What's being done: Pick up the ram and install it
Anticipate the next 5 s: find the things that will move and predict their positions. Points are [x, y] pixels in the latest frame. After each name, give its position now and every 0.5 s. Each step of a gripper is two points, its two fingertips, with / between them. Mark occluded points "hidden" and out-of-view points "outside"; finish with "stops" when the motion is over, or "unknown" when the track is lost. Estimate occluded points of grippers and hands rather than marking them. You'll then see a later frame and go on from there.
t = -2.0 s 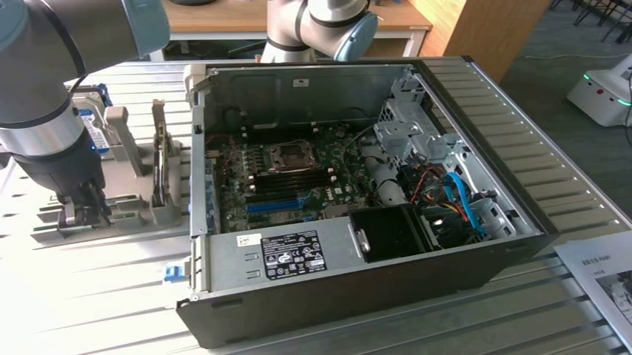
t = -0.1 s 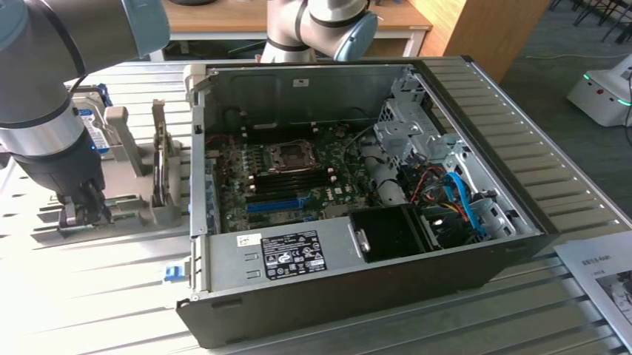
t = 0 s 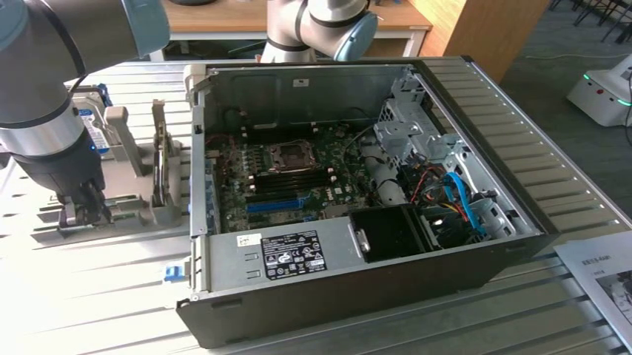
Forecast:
green RAM stick: [87, 226] [87, 226] [86, 225] [86, 224] [85, 223] [84, 221] [83, 219] [81, 217] [80, 215] [78, 212] [75, 209]
gripper: [116, 214]/[115, 216] [115, 215]/[115, 216] [115, 214]/[115, 216] [115, 214]/[115, 215] [114, 212]/[114, 213] [113, 210]/[113, 211] [112, 208]/[112, 209] [111, 206]/[111, 207] [109, 204]/[109, 205] [108, 201]/[108, 202] [106, 198]/[106, 200]

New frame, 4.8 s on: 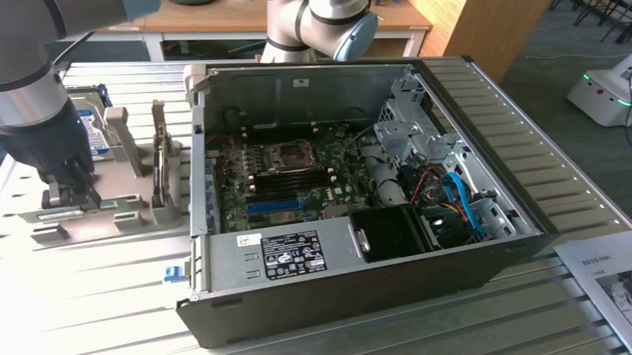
green RAM stick: [76, 210] [73, 207] [71, 204] [68, 201] [65, 198] [63, 194] [60, 190] [58, 187] [55, 184] [53, 181] [51, 177]
gripper: [107, 200]/[107, 201] [105, 197]/[105, 198] [103, 194]/[103, 195] [102, 190]/[102, 192] [100, 187]/[100, 188] [98, 184]/[98, 185] [96, 180]/[96, 181] [94, 176]/[94, 177] [93, 173]/[93, 175] [91, 170]/[91, 171] [89, 165]/[89, 167]

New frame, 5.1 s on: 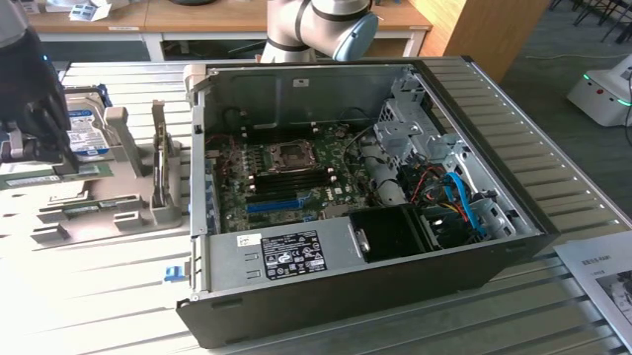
green RAM stick: [50, 176] [48, 171] [46, 167] [43, 164] [41, 160] [39, 157] [37, 153] [35, 150] [33, 147] [31, 144] [29, 140]
gripper: [88, 165]/[88, 166] [87, 161]/[87, 162] [85, 158]/[85, 160] [84, 156]/[84, 157] [83, 153]/[83, 154] [80, 149]/[80, 150] [79, 145]/[79, 146] [77, 141]/[77, 143] [75, 138]/[75, 139] [74, 135]/[74, 136] [72, 132]/[72, 133]

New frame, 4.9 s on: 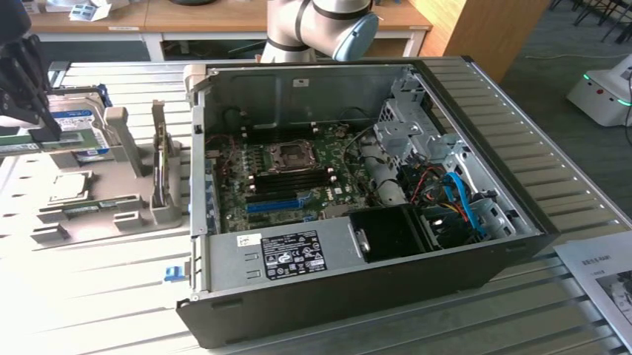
green RAM stick: [30, 141] [28, 137] [26, 134] [24, 131] [23, 130] [23, 130] [27, 130] [33, 130] [43, 129] [52, 129] [60, 129]
gripper: [73, 132]/[72, 134] [71, 129]/[71, 130] [70, 126]/[70, 127] [68, 122]/[68, 124] [68, 121]/[68, 123] [68, 121]/[68, 122] [71, 121]/[71, 122] [81, 120]/[81, 122] [91, 120]/[91, 121] [101, 119]/[101, 120] [110, 118]/[110, 120]

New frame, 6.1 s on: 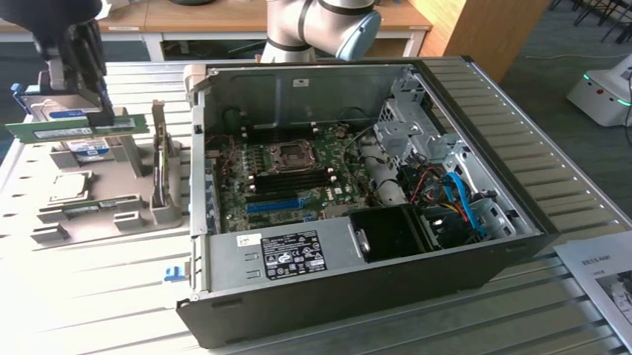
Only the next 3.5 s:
green RAM stick: [78, 128] [89, 127] [100, 127] [110, 126] [122, 125] [133, 125] [144, 124] [155, 123]
gripper: [134, 117]/[134, 118] [144, 116]/[144, 118] [155, 116]/[155, 117] [165, 115]/[165, 116] [177, 114]/[178, 115] [189, 113]/[189, 115] [201, 113]/[201, 114] [211, 112]/[211, 113]

